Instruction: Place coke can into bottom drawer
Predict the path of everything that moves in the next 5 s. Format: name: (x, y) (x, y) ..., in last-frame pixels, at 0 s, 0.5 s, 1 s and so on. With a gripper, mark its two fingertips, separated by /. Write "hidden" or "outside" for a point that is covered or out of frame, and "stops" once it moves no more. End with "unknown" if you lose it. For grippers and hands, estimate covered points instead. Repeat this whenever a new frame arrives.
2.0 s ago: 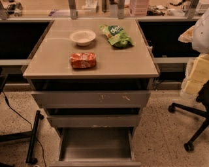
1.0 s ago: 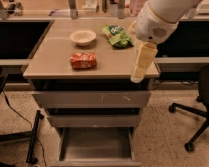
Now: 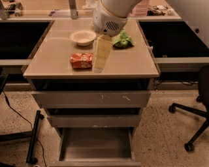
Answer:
red coke can: (83, 61) (83, 61) (83, 61) (83, 61) (83, 61) (83, 61) (83, 61) (83, 62) (83, 63) (91, 66) (103, 74)
robot gripper: (97, 71)/(90, 25) (94, 70)/(88, 26) (88, 66)/(82, 25) (86, 68)/(81, 35) (86, 75)/(83, 45) (84, 73)/(82, 47) (82, 69)/(81, 53) (82, 68)/(81, 55) (82, 68)/(81, 56) (90, 71)/(89, 59) (101, 81)/(101, 67)

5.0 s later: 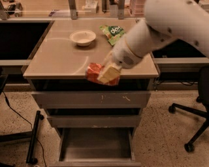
red coke can: (103, 74) (115, 91) (121, 98) (119, 109) (117, 124) (115, 130) (117, 132) (117, 138) (118, 141) stops
robot gripper: (101, 81)/(101, 67) (112, 97)/(113, 83) (118, 104)/(119, 90) (116, 113)/(118, 101) (114, 127)/(117, 118) (112, 132)/(115, 124) (113, 134)/(116, 127) (114, 139)/(117, 133) (114, 141)/(117, 137) stops

